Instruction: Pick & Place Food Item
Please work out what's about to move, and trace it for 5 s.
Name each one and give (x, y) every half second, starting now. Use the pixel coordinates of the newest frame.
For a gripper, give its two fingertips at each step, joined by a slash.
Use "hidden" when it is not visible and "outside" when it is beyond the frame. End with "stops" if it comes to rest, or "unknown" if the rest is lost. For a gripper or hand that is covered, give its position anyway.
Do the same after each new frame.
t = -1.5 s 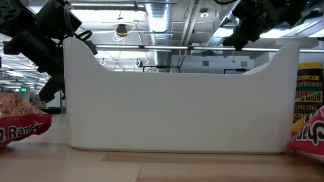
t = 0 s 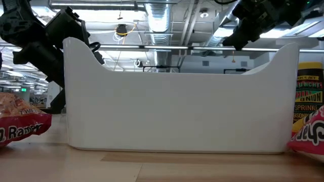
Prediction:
pink and green snack packet: hidden hidden hidden hidden (115, 51) (108, 43) (111, 58) (115, 72) (119, 79) (126, 78) (133, 87)
robot's left gripper: (110, 106)/(109, 107) (112, 104)/(112, 104) (118, 96)/(118, 96) (123, 69)/(123, 69) (119, 23)/(119, 23) (114, 20)/(114, 20) (115, 39)/(115, 39) (117, 57)/(117, 57) (121, 59)/(121, 59) (123, 54)/(123, 54) (134, 66)/(134, 66)

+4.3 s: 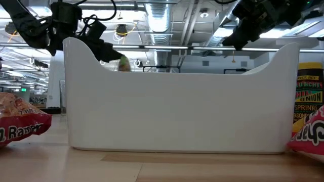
pink and green snack packet: (123, 75) (131, 83) (133, 86) hidden hidden hidden hidden hidden hidden hidden hidden
robot's left gripper: (122, 54)/(122, 54) (131, 61)/(131, 61) (132, 65)/(132, 65) (131, 63)/(131, 63) (130, 70)/(130, 70) (129, 73)/(131, 73) (127, 70)/(129, 71) (126, 53)/(128, 52) (137, 53)/(137, 53) (145, 64)/(145, 64) (143, 76)/(143, 76)

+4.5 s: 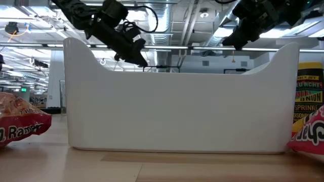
robot's left gripper: (145, 64)/(145, 64) (143, 76)/(143, 76) (137, 81)/(137, 81) (134, 69)/(134, 69) (136, 76)/(136, 76) (134, 89)/(134, 89) (132, 91)/(132, 91) (139, 83)/(139, 83) (137, 88)/(137, 88) (133, 98)/(133, 98) (132, 99)/(132, 99)

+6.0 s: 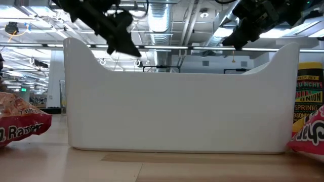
robot's left gripper: (140, 54)/(140, 54) (139, 16)/(139, 16) outside outside outside outside (1, 67)/(1, 67) outside outside outside outside

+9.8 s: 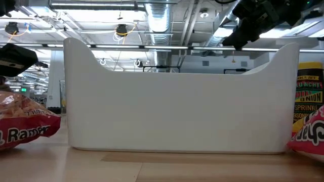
red and orange ramen packet: (22, 120) (20, 97) (11, 40) (48, 25) (85, 16) (101, 26) (112, 47) (108, 55) (106, 71) hidden hidden
robot's left gripper: outside outside outside outside outside outside (110, 24)/(110, 24) (107, 34)/(107, 34) (107, 54)/(107, 54) (100, 66)/(100, 66) (97, 72)/(97, 72)

